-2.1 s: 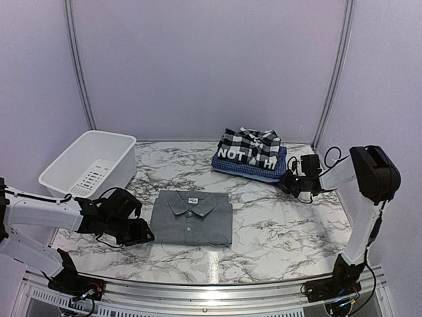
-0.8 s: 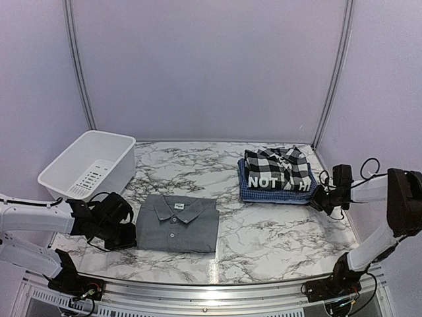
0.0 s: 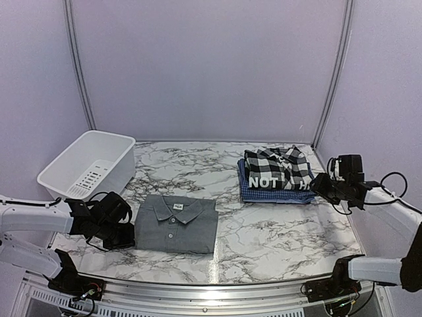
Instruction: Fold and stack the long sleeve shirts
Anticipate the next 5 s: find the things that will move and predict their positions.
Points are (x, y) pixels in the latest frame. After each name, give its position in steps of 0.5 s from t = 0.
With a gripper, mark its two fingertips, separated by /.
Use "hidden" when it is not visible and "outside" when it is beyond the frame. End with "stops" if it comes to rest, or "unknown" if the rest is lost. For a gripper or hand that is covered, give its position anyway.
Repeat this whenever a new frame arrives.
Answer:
grey collared shirt: (176, 224) (176, 224) (176, 224) (176, 224) (176, 224) (168, 229) (163, 232) (162, 234) (162, 234) (160, 233) (159, 231)
black and white plaid shirt: (277, 168) (277, 168) (276, 168) (256, 176) (251, 179) stops
blue checked shirt: (277, 181) (277, 181) (277, 180) (258, 188) (252, 192) stops
robot's left gripper: (133, 243)/(133, 243) (133, 242)/(133, 242) (134, 239)/(134, 239) (134, 239)/(134, 239) (134, 239)/(134, 239) (130, 243)/(130, 243) (114, 253)/(122, 251) (109, 230)/(122, 226) (115, 233)/(127, 229) (122, 234)/(129, 232) (128, 233)/(128, 233)
robot's right gripper: (310, 184)/(320, 190) (304, 154)/(318, 167) (293, 156)/(302, 171) (272, 164)/(283, 177) (273, 160)/(288, 171) (262, 159)/(282, 165) (212, 221)/(232, 219) (200, 232)/(217, 231) (189, 232)/(204, 231) (187, 232)/(198, 231) (188, 229)/(188, 229)

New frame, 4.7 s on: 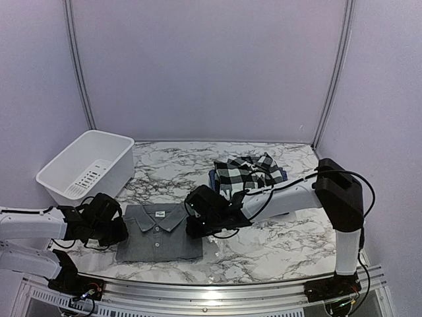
grey collared shirt: (160, 233) (158, 231) (155, 212) (179, 188) (213, 171) (244, 164) (254, 166) (253, 172) (252, 174) stops
robot's left gripper: (125, 234)/(127, 233) (129, 225)/(129, 225) (130, 201)/(130, 201) (143, 181)/(143, 181) (171, 172)/(171, 172) (206, 160)/(206, 160) (219, 168)/(219, 168) (212, 171)/(221, 168) (206, 176)/(215, 173) (203, 177)/(213, 173) (193, 170)/(203, 166)
robot's right gripper: (187, 232)/(194, 231) (186, 225)/(186, 225) (179, 206)/(179, 206) (203, 173)/(203, 173) (236, 156)/(236, 156) (270, 147)/(270, 147) (280, 154)/(280, 154) (279, 162)/(292, 162) (256, 162)/(277, 160) (251, 178)/(275, 175) (256, 200)/(282, 197)

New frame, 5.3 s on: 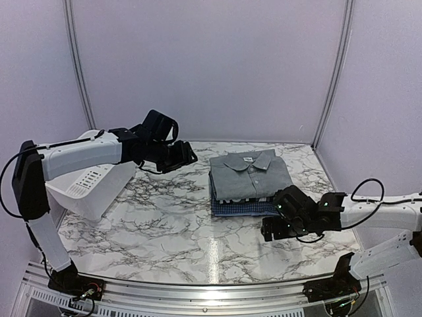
grey collared shirt: (251, 175) (249, 173) (241, 165) (227, 151) (223, 140) (221, 135) stops
black and white plaid shirt: (251, 181) (249, 179) (241, 172) (227, 157) (223, 147) (221, 143) stops
blue checked shirt: (252, 192) (251, 191) (243, 184) (229, 169) (225, 158) (223, 153) stops
robot's left gripper: (181, 165)/(196, 159) (164, 166)/(187, 157) (159, 163)/(182, 153) (154, 162)/(177, 152) (150, 161)/(173, 151) (150, 161)/(172, 150) (150, 161)/(172, 151) (147, 157)/(170, 147) (133, 155)/(156, 148) (116, 156)/(140, 153) (111, 156)/(135, 153)
robot's right gripper: (262, 230)/(287, 227) (257, 225)/(280, 224) (245, 211)/(269, 210) (230, 192)/(252, 193) (225, 175)/(245, 177) (224, 171)/(244, 173) (226, 174)/(246, 176) (232, 164)/(254, 166) (257, 157)/(281, 158) (302, 143)/(323, 148) (305, 146)/(327, 150)

